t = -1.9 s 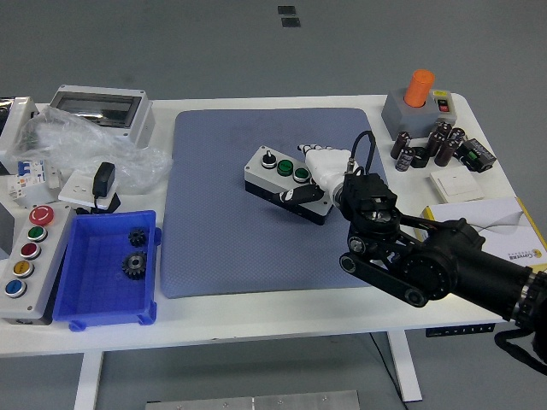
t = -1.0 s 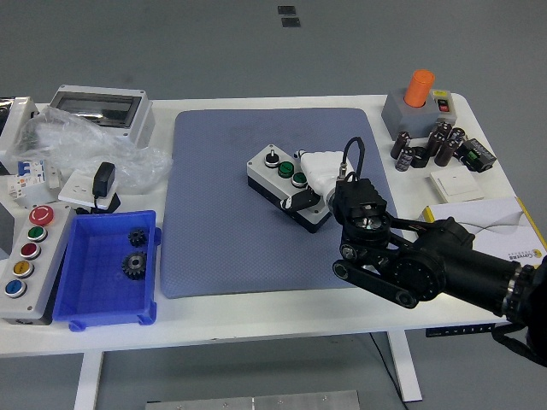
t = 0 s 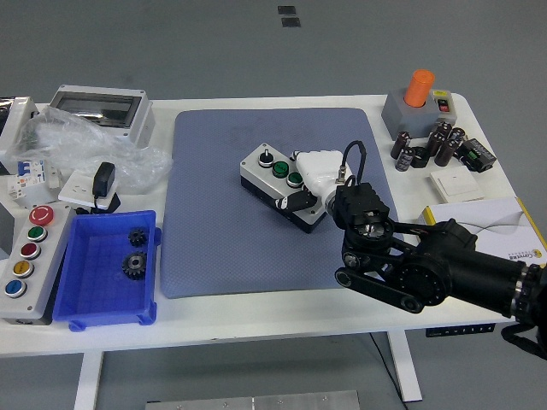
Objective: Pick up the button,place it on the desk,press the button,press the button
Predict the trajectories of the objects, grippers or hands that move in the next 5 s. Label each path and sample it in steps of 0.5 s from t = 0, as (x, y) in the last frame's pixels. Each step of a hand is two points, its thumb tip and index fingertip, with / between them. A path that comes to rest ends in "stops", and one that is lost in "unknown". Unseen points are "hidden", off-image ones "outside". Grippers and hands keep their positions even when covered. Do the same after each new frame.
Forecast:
grey push-button control box: (285, 188) (248, 187) (244, 188) (254, 196) (258, 203) (259, 206) (260, 207) (263, 200) (263, 205) stops
white and black robot hand: (276, 204)/(291, 157) (251, 208)/(245, 155) (246, 206)/(233, 158) (253, 212)/(243, 166) (257, 218)/(250, 173) (260, 222)/(254, 177) (261, 222)/(253, 178) (266, 214)/(254, 172) (268, 222)/(250, 173) (281, 228)/(256, 169) (282, 229)/(259, 168)

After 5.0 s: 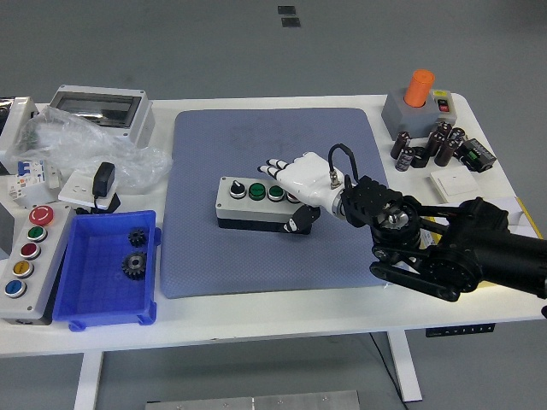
white and black robot hand: (282, 229)/(259, 168) (280, 224)/(261, 161) (278, 203)/(273, 138) (304, 184)/(320, 124) (311, 231)/(308, 169) (321, 226)/(301, 186) (322, 228)/(296, 195) (314, 201)/(290, 167) (303, 140)/(295, 94) (331, 112)/(353, 64) (411, 85)/(395, 58)

